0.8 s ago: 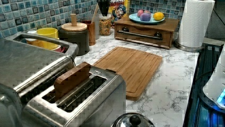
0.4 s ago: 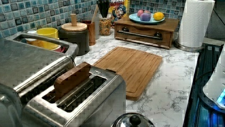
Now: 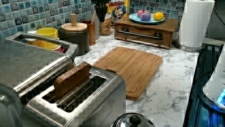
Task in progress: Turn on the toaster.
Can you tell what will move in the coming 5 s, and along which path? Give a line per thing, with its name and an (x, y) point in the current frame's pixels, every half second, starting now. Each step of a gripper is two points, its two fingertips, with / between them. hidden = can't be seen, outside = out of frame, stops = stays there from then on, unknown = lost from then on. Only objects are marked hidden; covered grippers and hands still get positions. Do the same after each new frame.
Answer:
brown wooden toast slice: (73, 82) (73, 82) (73, 82) (73, 82) (73, 82) (73, 82) (73, 82) (73, 82) (73, 82) (73, 88) (73, 95)
black robot gripper: (101, 22)/(103, 22) (99, 32)/(102, 32) (99, 39)/(103, 39) (108, 44)/(112, 44) (109, 58)/(114, 58) (114, 65)/(118, 65) (115, 65)/(119, 65) (112, 63)/(116, 63) (109, 63)/(113, 63) (109, 72)/(113, 72) (107, 85)/(111, 85)

